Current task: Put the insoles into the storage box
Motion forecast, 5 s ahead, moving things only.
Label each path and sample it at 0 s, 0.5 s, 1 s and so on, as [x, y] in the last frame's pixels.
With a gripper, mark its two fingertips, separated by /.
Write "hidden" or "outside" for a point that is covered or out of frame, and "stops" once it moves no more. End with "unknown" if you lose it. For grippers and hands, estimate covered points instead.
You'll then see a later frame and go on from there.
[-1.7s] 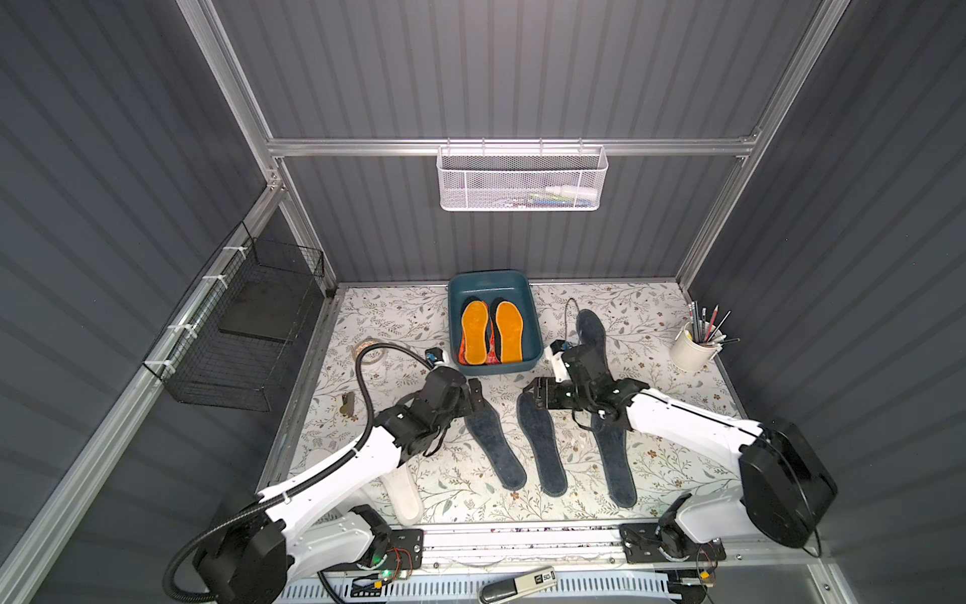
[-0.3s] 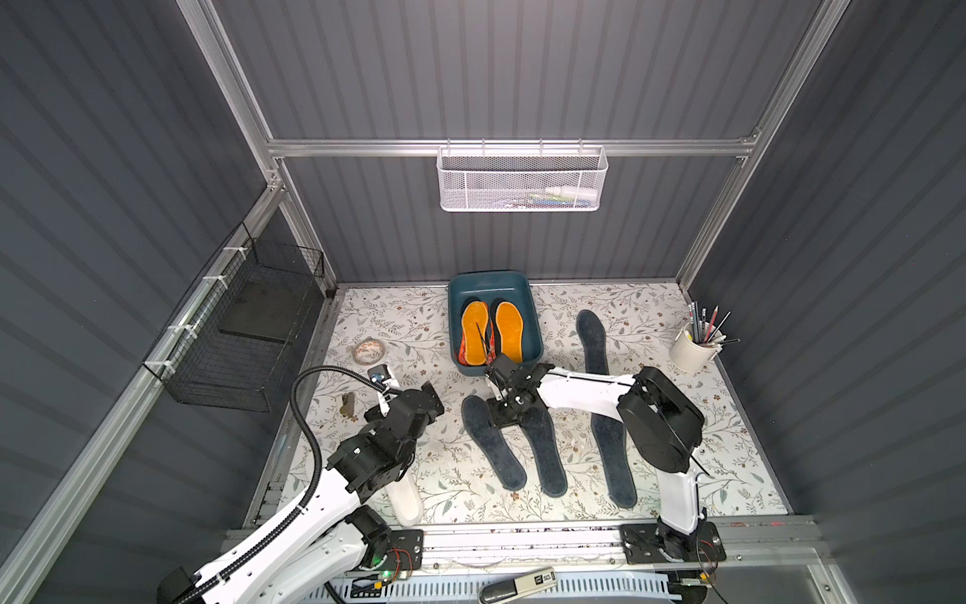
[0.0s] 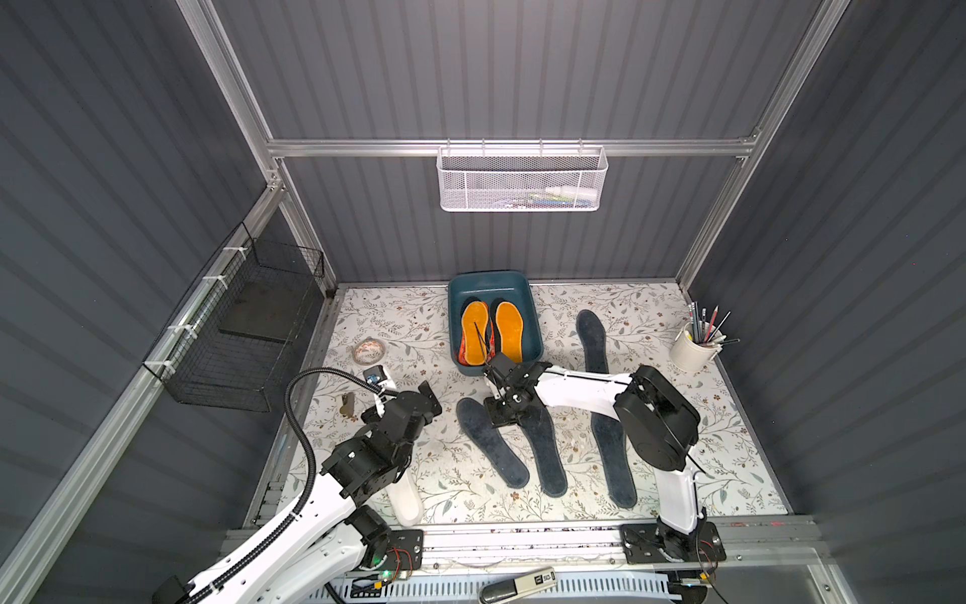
dark gray insole: [492, 442] [494, 420] [509, 393] [510, 376] [497, 376] [488, 373] [490, 372] [492, 370] [498, 353] [498, 326] [490, 306]
robot's left gripper: [387, 401]/[427, 384] [392, 404]/[431, 388] [429, 384]/[459, 375] [474, 375]/[493, 372] [487, 371]/[497, 369] [488, 360]/[489, 360] [492, 356]/[492, 356] [492, 354]/[493, 354] [490, 353]/[492, 351] [465, 348]/[480, 345] [417, 378]/[448, 369]
robot's right gripper: [492, 423]/[493, 422] [490, 398]/[491, 398] [518, 371]/[519, 371] [518, 356]/[519, 356] [506, 355]/[506, 355] [507, 363]/[516, 366] [513, 368]/[522, 366] [496, 378]/[501, 376] [497, 364]/[498, 364] [502, 328]/[503, 328] [488, 311]/[489, 311]

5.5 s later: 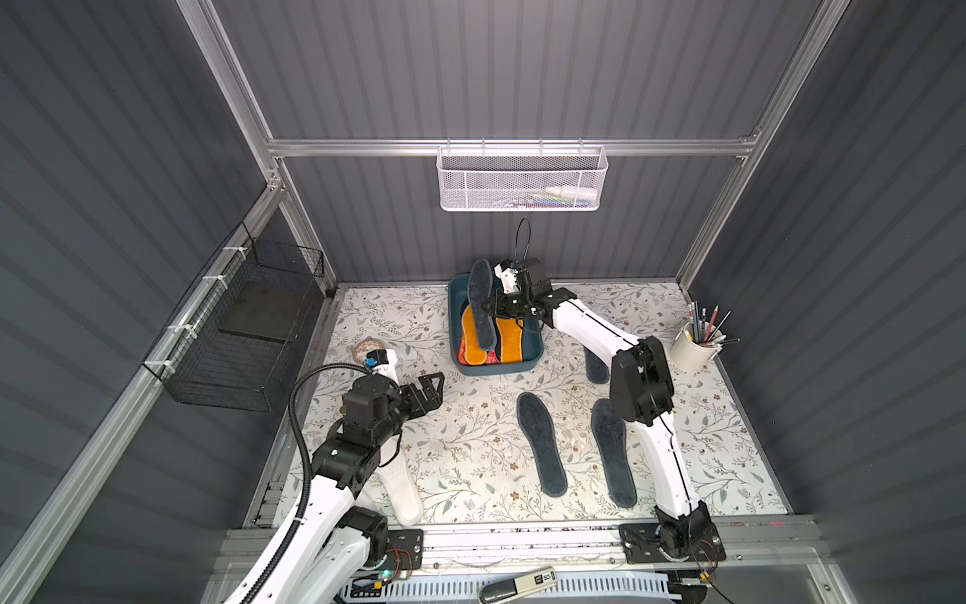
dark gray insole: [483, 304] [475, 317] [476, 322] stops
robot's right gripper: [480, 308]/[481, 308] [473, 319]/[474, 320] [470, 325]/[475, 326] [471, 296]/[499, 296] [536, 364]/[569, 365] [588, 418]/[624, 431] [601, 390]/[630, 405] [604, 362]/[622, 370] [600, 363]/[616, 370] [594, 368]/[610, 374] [599, 377]/[604, 379]

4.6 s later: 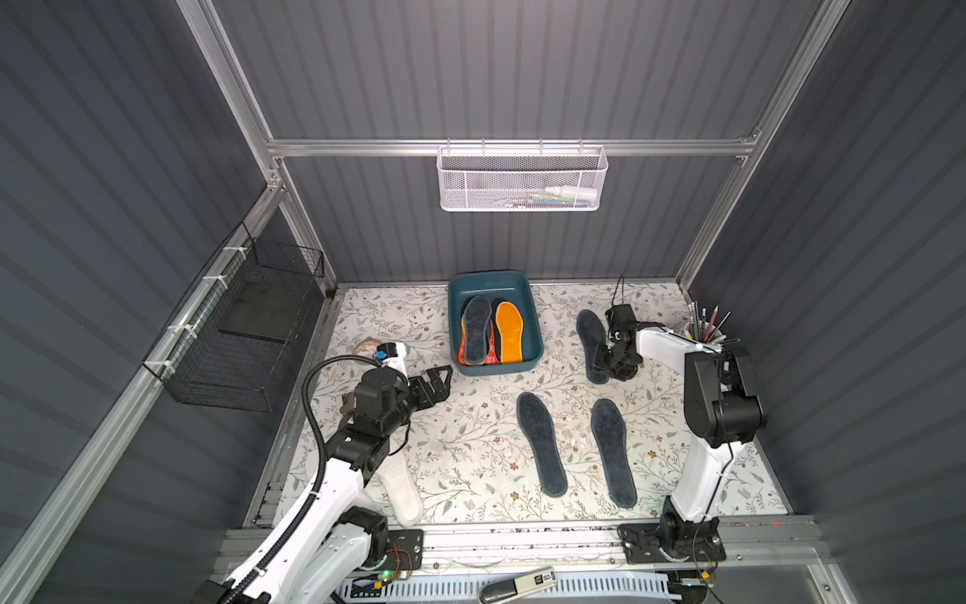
dark gray insole: [593, 346] [590, 349] [584, 361] [584, 361] [584, 361] [584, 355] [579, 336] [552, 338] [523, 345] [494, 352] [478, 356]
robot's left gripper: [420, 378]/[451, 369] [420, 378]/[452, 369] [420, 377]/[452, 370] [420, 376]/[451, 369] [420, 376]/[451, 369] [420, 376]/[451, 369] [440, 366]/[467, 357] [466, 355]/[485, 350] [470, 351]/[486, 347] [478, 340]/[479, 340] [484, 338]/[484, 338]
robot's right gripper: [594, 370]/[610, 375] [598, 378]/[602, 379] [595, 376]/[605, 379] [590, 358]/[601, 362] [592, 365]/[598, 367] [595, 359]/[596, 360] [599, 338]/[600, 338] [550, 339]/[551, 339] [505, 355]/[506, 355] [492, 362]/[494, 362] [506, 353]/[515, 353]

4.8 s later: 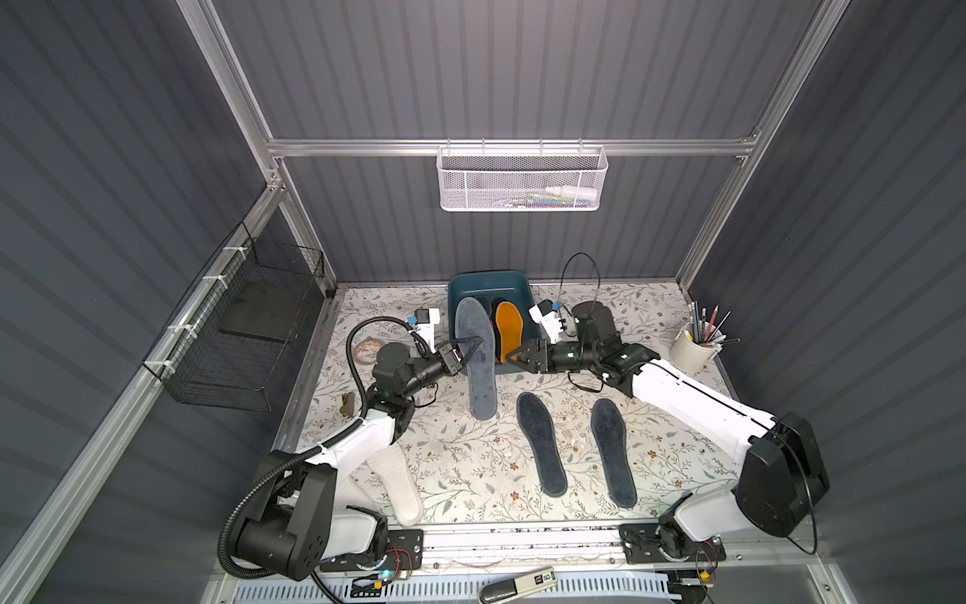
dark gray insole: [477, 356] [480, 356] [483, 355] [506, 328] [511, 317] [510, 316] [508, 324] stops
robot's left gripper: [480, 340]/[480, 339] [485, 337]/[486, 337] [486, 337]/[486, 337] [460, 338]/[480, 334] [407, 367]/[440, 356] [403, 376]/[437, 365] [405, 376]/[438, 365] [393, 385]/[427, 369] [364, 425]/[399, 397] [349, 457]/[378, 422] [348, 471]/[374, 433]
robot's right gripper: [505, 359]/[516, 360] [496, 356]/[503, 356] [489, 357]/[490, 357] [509, 329]/[510, 329] [517, 317]/[518, 317] [512, 316]/[513, 316] [508, 323]/[509, 323] [505, 304]/[529, 307] [525, 302]/[552, 303] [526, 315]/[552, 318] [534, 317]/[559, 322]

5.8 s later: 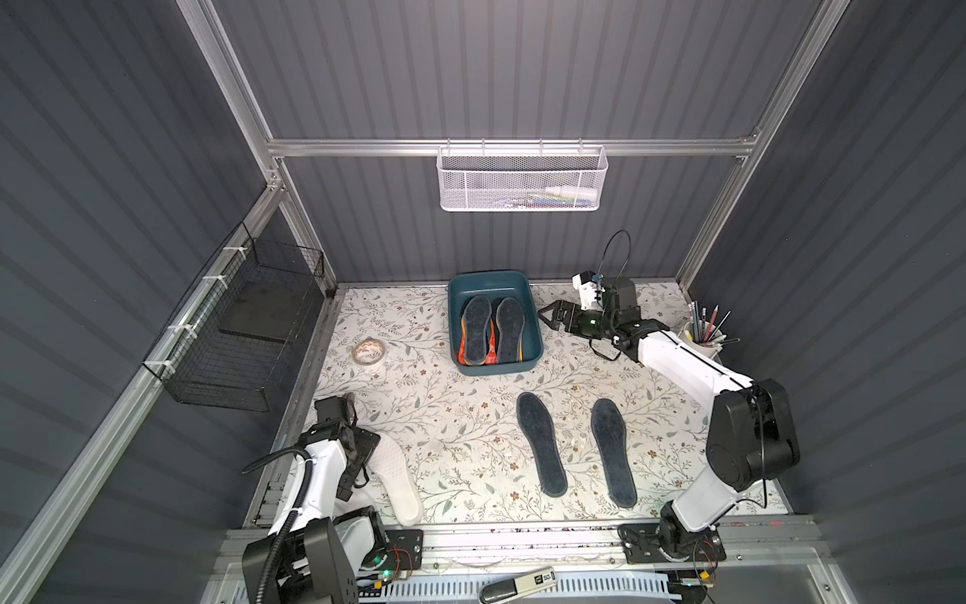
white insole: [398, 479] [398, 479] [397, 479] [402, 475] [455, 440] [488, 420] stops
white insole: [340, 485] [341, 485] [347, 484] [370, 473] [424, 431] [456, 407] [456, 408] [455, 408] [453, 408] [440, 409] [444, 380]
robot's left gripper: [348, 489]/[369, 449] [351, 491]/[370, 450] [353, 489]/[376, 451] [366, 476]/[393, 442] [425, 426]/[452, 399] [463, 400]/[492, 380] [433, 406]/[459, 395] [435, 410]/[452, 403] [438, 412]/[446, 408] [434, 410]/[435, 409] [427, 387]/[427, 386]

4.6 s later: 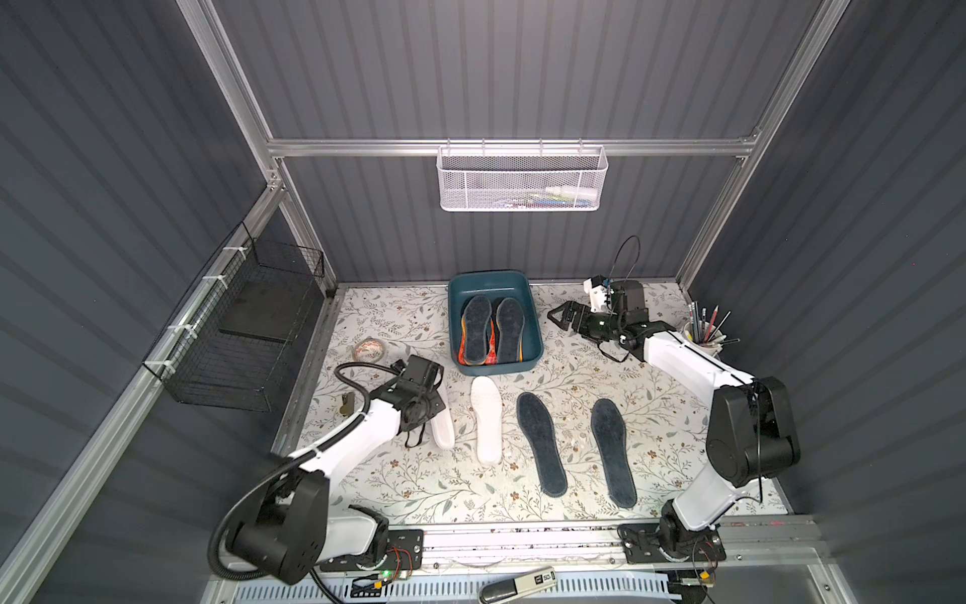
white insole: [438, 409] [445, 373] [466, 364] [483, 354] [481, 341] [479, 328] [478, 322] [478, 325] stops
robot's left gripper: [427, 407]/[428, 407] [434, 379]/[435, 378] [466, 362]/[466, 362] [470, 359]/[470, 359] [442, 366]/[469, 359] [416, 388]/[447, 377] [416, 398]/[447, 385] [419, 403]/[448, 389] [438, 416]/[462, 406] [459, 416]/[476, 411] [468, 417]/[480, 414]
robot's right gripper: [548, 315]/[571, 326] [548, 322]/[568, 331] [501, 350]/[511, 352] [491, 355]/[491, 355] [490, 329]/[491, 329] [487, 313]/[487, 314] [484, 323]/[484, 324] [479, 315]/[495, 318] [523, 301]/[551, 297] [546, 321]/[575, 323] [549, 323]/[577, 326]

